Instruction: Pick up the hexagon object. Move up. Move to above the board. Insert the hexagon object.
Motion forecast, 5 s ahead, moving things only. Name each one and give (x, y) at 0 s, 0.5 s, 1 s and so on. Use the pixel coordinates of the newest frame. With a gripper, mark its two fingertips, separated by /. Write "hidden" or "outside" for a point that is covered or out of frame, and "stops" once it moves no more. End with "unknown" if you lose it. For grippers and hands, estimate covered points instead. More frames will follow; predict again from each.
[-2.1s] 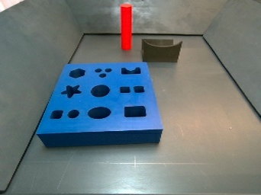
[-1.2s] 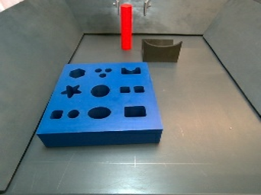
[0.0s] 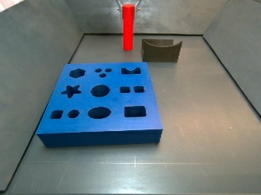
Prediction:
red hexagonal peg: (128, 27) (126, 28) (127, 23) (130, 14) (132, 4) (131, 0) (128, 0) (126, 0) (123, 1) (111, 6) (99, 11)
gripper: (134, 19)/(124, 19) (133, 20)/(123, 20) (135, 18)/(124, 18) (135, 1)/(124, 1) outside outside outside outside outside outside outside

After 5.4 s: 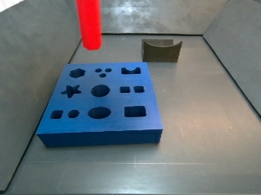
red hexagonal peg: (89, 15) (77, 26) (75, 36) (74, 43) (78, 48) (81, 52) (83, 55) (83, 56) (82, 58) (79, 60) (79, 60)
blue board with shaped holes: (103, 104) (103, 104) (103, 104) (104, 104) (106, 105) (108, 105) (110, 105) (110, 105) (108, 105) (105, 105) (105, 105)
gripper: outside (86, 5)/(67, 2) (87, 25)/(69, 23) (82, 34)/(64, 32) (83, 39)/(66, 38) (91, 46)/(75, 45) (93, 47)/(77, 46) (93, 47)/(77, 46) (92, 50)/(76, 49) (88, 53)/(72, 52) (88, 53)/(72, 52)

